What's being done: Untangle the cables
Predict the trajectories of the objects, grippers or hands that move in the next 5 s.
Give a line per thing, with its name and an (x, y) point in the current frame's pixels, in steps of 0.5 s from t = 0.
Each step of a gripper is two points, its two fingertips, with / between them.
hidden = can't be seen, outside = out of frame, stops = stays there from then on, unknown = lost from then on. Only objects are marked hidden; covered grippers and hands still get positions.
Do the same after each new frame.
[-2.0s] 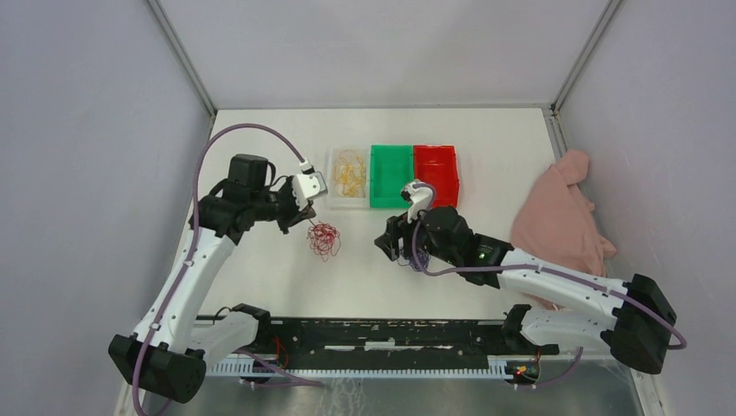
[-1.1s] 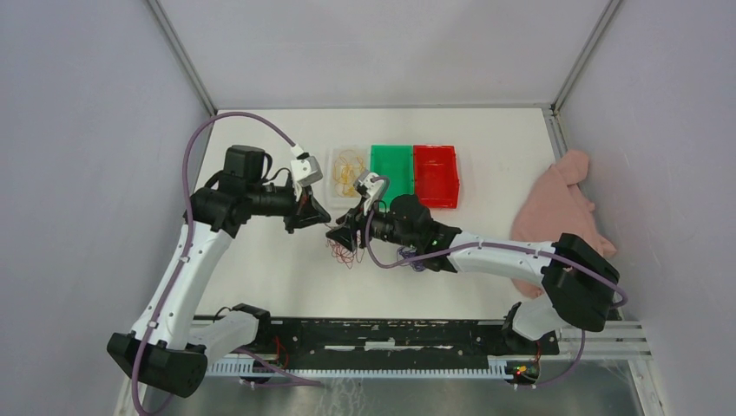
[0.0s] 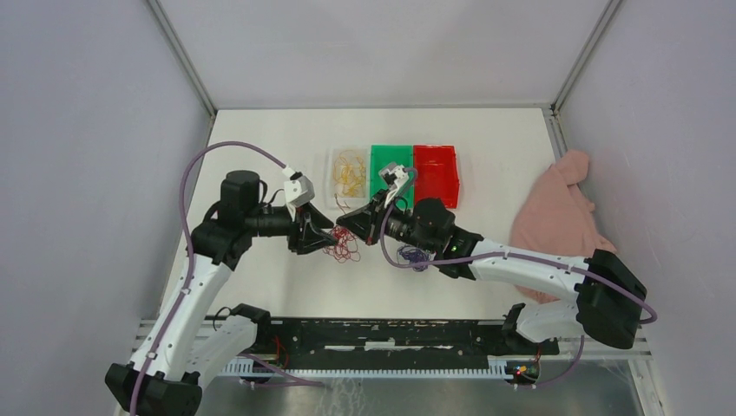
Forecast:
red cable: (343, 240) (342, 239) (357, 226) (366, 227) (447, 189) (488, 163) (460, 170) (448, 160) (453, 157) (459, 155) (452, 149)
tangled red cable: (342, 245) (340, 246) (349, 231) (336, 245) (328, 255) (314, 256) (302, 266) stops
robot's left gripper: (334, 225)/(338, 241) (332, 232)/(332, 233) (313, 231)/(313, 231) (287, 253)/(287, 253) (274, 260)/(274, 260) (277, 249)/(280, 270) (297, 222)/(305, 249) (299, 227)/(307, 254) (297, 220)/(310, 252) stops
robot's right gripper: (337, 220)/(337, 220) (335, 216)/(335, 216) (376, 201)/(376, 201) (439, 178)/(439, 178) (535, 138)/(535, 138) (583, 116)/(583, 116) (467, 122)/(467, 122) (438, 96)/(438, 96) (461, 72)/(461, 72) (460, 77)/(460, 77) (468, 78)/(468, 78)

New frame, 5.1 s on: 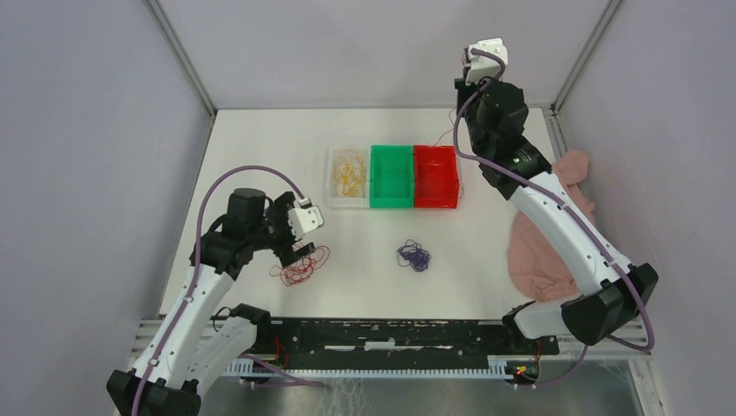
red cable: (451, 147) (451, 109) (447, 121) (437, 148) (439, 143) (437, 166) (436, 174) stops
robot's right gripper: (469, 76)/(469, 76) (479, 50)/(479, 50) (471, 66)/(471, 66) (452, 108)/(452, 108) (457, 100)/(457, 100) (453, 133)/(453, 133) (440, 160)/(440, 160) (431, 168)/(440, 166) (437, 143)/(455, 141) (452, 200)/(470, 201) (430, 199)/(441, 200)

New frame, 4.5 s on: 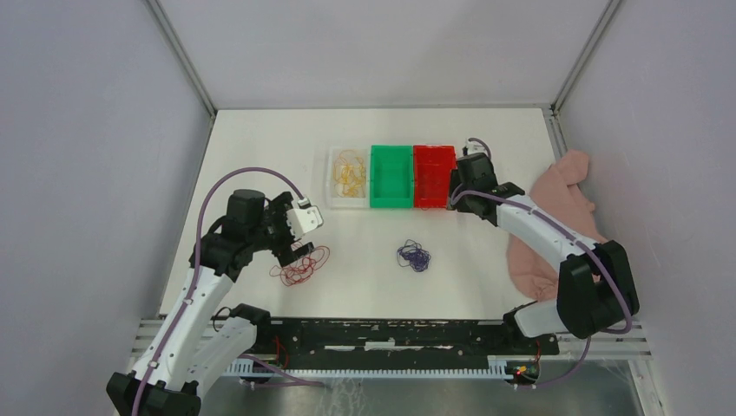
robot's left gripper: (292, 215)/(306, 246) (292, 215)/(306, 246) (292, 215)/(306, 247) (291, 215)/(306, 246) (291, 215)/(306, 246) (291, 215)/(305, 246) (291, 215)/(305, 246) (291, 215)/(305, 247) (290, 217)/(304, 248) (279, 216)/(295, 244) (269, 220)/(284, 244)
robot's right gripper: (452, 202)/(468, 203) (428, 198)/(440, 199) (421, 209)/(430, 205) (414, 210)/(422, 205) (424, 200)/(424, 200) (426, 177)/(426, 177) (426, 167)/(426, 167) (427, 173)/(427, 173) (423, 151)/(433, 150) (421, 146)/(437, 145) (349, 213)/(362, 205)

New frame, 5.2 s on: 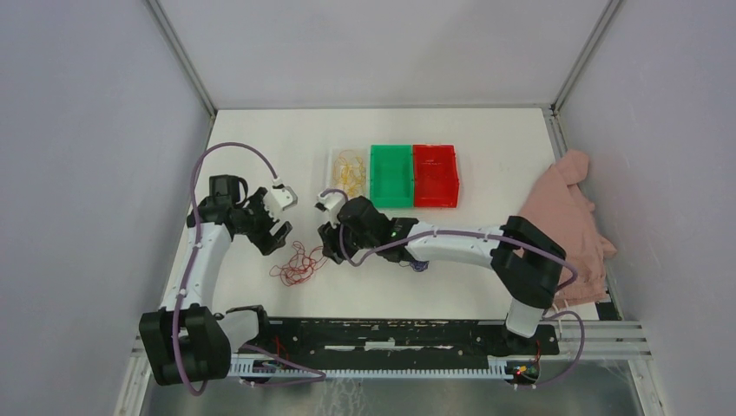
tangled red cable: (300, 265) (297, 267) (311, 250) (325, 234) (327, 231) (320, 240) (313, 249) (315, 237) (317, 226) stops
robot's left gripper: (269, 220)/(284, 243) (271, 220)/(286, 243) (270, 216)/(285, 240) (273, 208)/(289, 233) (290, 208)/(302, 239) (298, 218)/(306, 245) (302, 225)/(302, 225) (299, 207)/(299, 207) (300, 192)/(300, 192) (298, 180)/(298, 180) (295, 167)/(295, 167)
robot's right gripper: (324, 250)/(334, 240) (309, 279)/(317, 265) (313, 264)/(314, 263) (322, 228)/(322, 228) (319, 219)/(319, 219) (304, 223)/(304, 223) (303, 227)/(303, 227) (326, 234)/(340, 220) (307, 229)/(317, 213) (289, 225)/(294, 216) (295, 235)/(301, 229)

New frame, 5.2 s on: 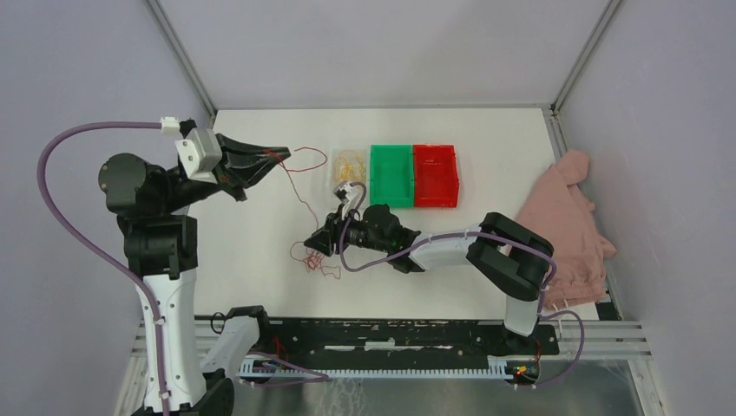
tangled red cable: (311, 224) (300, 209) (290, 193) (286, 190) (284, 190) (283, 196) (283, 219) (286, 211) (275, 193) (254, 185) (251, 203)
robot's left gripper: (289, 149)/(289, 149) (264, 94)/(264, 94) (230, 45)/(230, 45) outside outside outside (216, 39)/(216, 39) (206, 21)/(206, 21) outside outside outside
robot's right gripper: (304, 243)/(311, 236) (307, 241)/(316, 233) (312, 244)/(320, 237) (324, 248)/(335, 240) (333, 253)/(348, 242) (338, 254)/(353, 238) (325, 234)/(339, 218) (280, 222)/(296, 199) (288, 225)/(304, 207) (301, 232)/(316, 217) (325, 247)/(342, 235)

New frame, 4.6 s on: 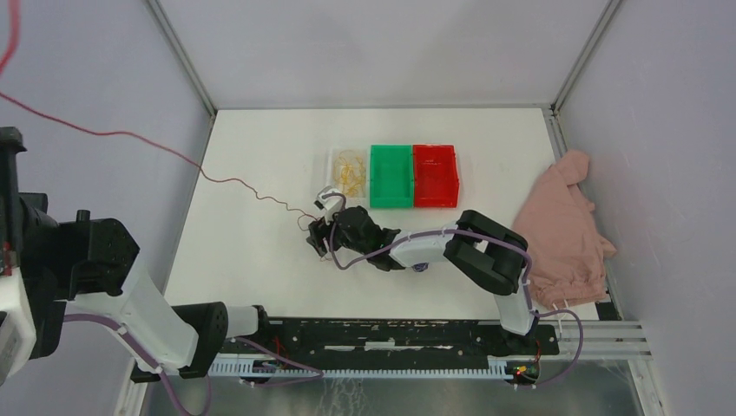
tangled red cable: (247, 186) (253, 210) (225, 286) (249, 245) (265, 220) (265, 224) (265, 224) (265, 224) (281, 219) (298, 213) (307, 211)
robot's left gripper: outside outside outside outside outside outside outside outside (210, 40)/(210, 40) (276, 159)/(278, 161) (294, 202)/(299, 208)
robot's right gripper: (308, 238)/(324, 223) (327, 245)/(346, 235) (343, 244)/(361, 239) (297, 214)/(311, 192) (269, 225)/(278, 203) (261, 232)/(268, 217) (274, 239)/(283, 220) (258, 226)/(267, 207) (267, 217)/(267, 217) (281, 190)/(281, 190) (288, 184)/(288, 184)

